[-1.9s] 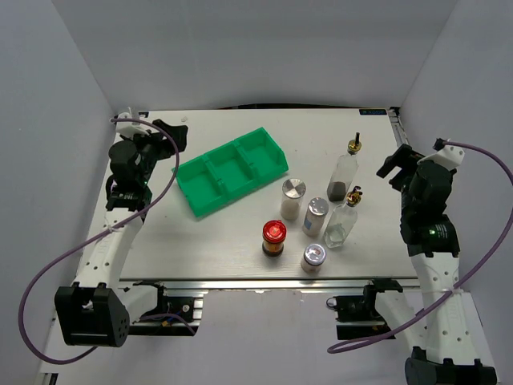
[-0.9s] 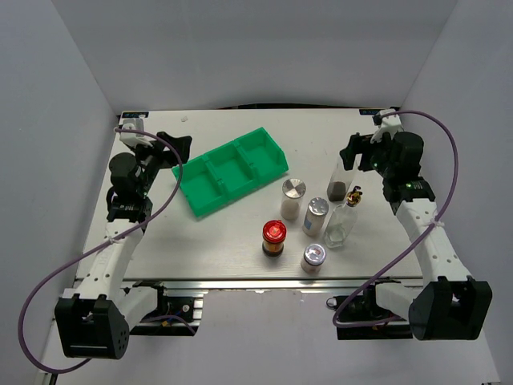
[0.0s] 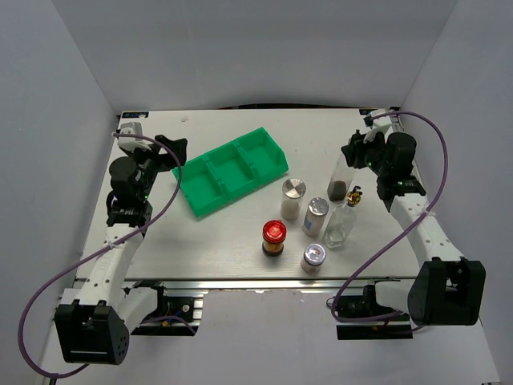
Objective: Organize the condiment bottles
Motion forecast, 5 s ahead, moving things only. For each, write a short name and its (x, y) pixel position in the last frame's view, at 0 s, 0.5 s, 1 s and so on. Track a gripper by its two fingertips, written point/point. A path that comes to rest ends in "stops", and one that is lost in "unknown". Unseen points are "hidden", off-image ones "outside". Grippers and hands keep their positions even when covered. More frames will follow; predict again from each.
glass bottle with dark contents: (343, 172) (334, 141) (291, 110) (262, 117) (254, 126) (254, 133) stops
robot's left gripper: (161, 142)/(185, 139) (158, 144)/(182, 140) (154, 145)/(178, 140) (149, 147)/(175, 141) (149, 149)/(174, 142) (151, 151)/(176, 145) (151, 151)/(176, 145) (154, 151)/(178, 146) (156, 152)/(181, 147) (152, 151)/(176, 142) (158, 148)/(181, 140)
robot's right gripper: (343, 147)/(353, 144) (335, 115)/(344, 112) (286, 70)/(295, 66) (255, 85)/(263, 80) (246, 99)/(253, 94) (242, 111)/(249, 105) (242, 109)/(248, 103) (239, 117)/(254, 101) (248, 111)/(266, 95) (269, 115)/(291, 99) (343, 138)/(374, 136)

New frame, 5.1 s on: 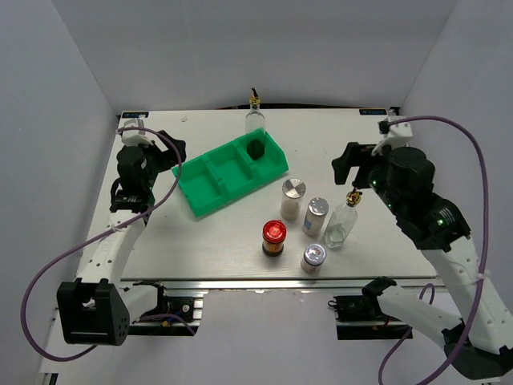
clear glass bottle with gold spout: (341, 221) (341, 221) (341, 221) (341, 221) (342, 220) (342, 209) (327, 164) (300, 135) (279, 136) (269, 141) (265, 145)
robot's left gripper: (161, 149)/(183, 142) (165, 151)/(188, 144) (169, 156)/(191, 148) (170, 157)/(191, 149) (170, 157)/(191, 149) (170, 156)/(191, 149) (167, 157)/(189, 150) (164, 158)/(186, 151) stops
robot's right gripper: (333, 161)/(363, 159) (329, 192)/(358, 190) (333, 201)/(357, 197) (338, 196)/(355, 193) (339, 197)/(350, 195) (338, 182)/(350, 179) (325, 133)/(337, 129) (288, 101)/(299, 97) (267, 108)/(276, 103) (258, 112)/(266, 107) (256, 125)/(264, 120)

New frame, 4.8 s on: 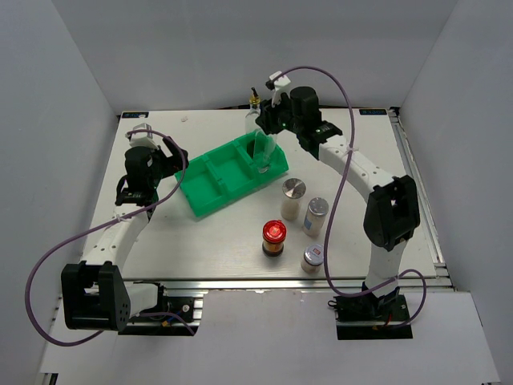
robot's left gripper: (163, 160)/(186, 152) (163, 160)/(186, 152) (163, 160)/(186, 152) (164, 159)/(187, 152) (165, 159)/(188, 151) (166, 159)/(189, 152) (167, 159)/(189, 152) (167, 159)/(189, 152) (169, 154)/(191, 147) (242, 161)/(265, 167) (275, 177)/(297, 189)
robot's right gripper: (257, 119)/(264, 115) (248, 127)/(267, 114) (253, 128)/(274, 115) (254, 110)/(276, 95) (240, 103)/(260, 87) (240, 113)/(255, 101) (245, 112)/(254, 105) (252, 109)/(258, 105) (263, 97)/(276, 87) (332, 147)/(360, 149) (363, 169)/(390, 179)

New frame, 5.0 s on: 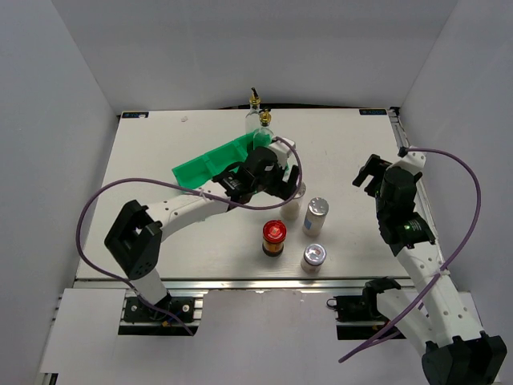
shaker with flat steel lid: (293, 199) (295, 200) (297, 201) (297, 201) (297, 200) (290, 194) (264, 168) (241, 151) (231, 149) (228, 151) (226, 153)
robot's left gripper: (273, 177)/(296, 189) (288, 175)/(310, 189) (291, 179)/(312, 194) (288, 185)/(309, 201) (296, 184)/(312, 197) (290, 181)/(307, 194) (250, 151)/(272, 159) (228, 136)/(249, 140) (221, 136)/(241, 140) (218, 141)/(237, 144) (215, 141)/(235, 143)
robot's right gripper: (363, 168)/(390, 178) (364, 171)/(390, 182) (363, 173)/(389, 182) (362, 173)/(389, 182) (362, 171)/(389, 181) (361, 172)/(388, 180) (361, 172)/(387, 180) (360, 172)/(386, 180) (359, 173)/(385, 181) (359, 173)/(386, 181) (355, 174)/(381, 180)

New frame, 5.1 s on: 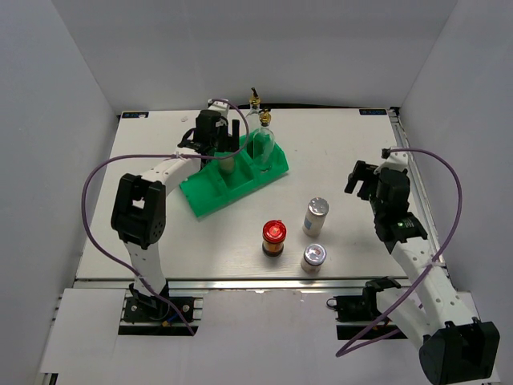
shaker with blue label: (316, 217) (316, 217) (316, 217) (312, 211) (281, 185) (242, 168) (231, 164) (235, 165) stops
robot's left gripper: (213, 140)/(236, 142) (211, 129)/(235, 131) (185, 136)/(213, 134) (173, 156)/(200, 151) (168, 160)/(195, 154) (166, 162)/(193, 155) (165, 163)/(192, 155) (165, 163)/(192, 155) (166, 163)/(192, 156) (177, 163)/(203, 159) (244, 178)/(268, 186)
robot's right gripper: (351, 175)/(377, 179) (310, 196)/(333, 190) (305, 210)/(328, 203) (309, 207)/(327, 202) (274, 181)/(290, 170) (233, 164)/(248, 152) (223, 160)/(237, 149) (227, 165)/(241, 155) (223, 164)/(242, 150) (256, 164)/(280, 150) (332, 165)/(359, 167)

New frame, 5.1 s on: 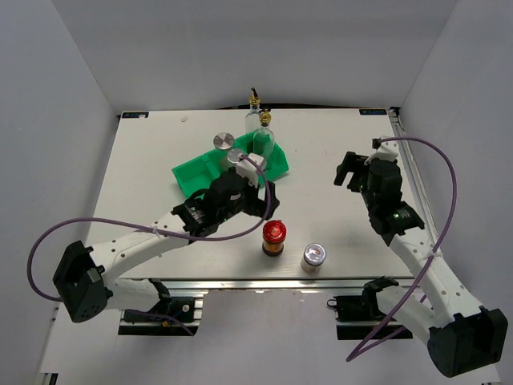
red-lidded sauce jar: (273, 238) (273, 238) (268, 236) hidden hidden (196, 166) (196, 168) stops
robot's left gripper: (255, 190)/(278, 201) (267, 222)/(288, 238) (267, 225)/(284, 239) (221, 187)/(244, 191) (185, 162)/(208, 159) (179, 159)/(200, 155) (183, 162)/(203, 159) (182, 163)/(203, 160) (177, 152)/(202, 147) (149, 160)/(175, 148) (144, 170)/(170, 157)
robot's right gripper: (338, 167)/(365, 170) (336, 171)/(362, 174) (338, 171)/(364, 174) (339, 170)/(365, 174) (340, 172)/(366, 176) (341, 172)/(366, 176) (340, 174)/(366, 178) (334, 178)/(359, 180) (308, 204)/(331, 199) (302, 245)/(326, 237) (304, 257)/(326, 249)

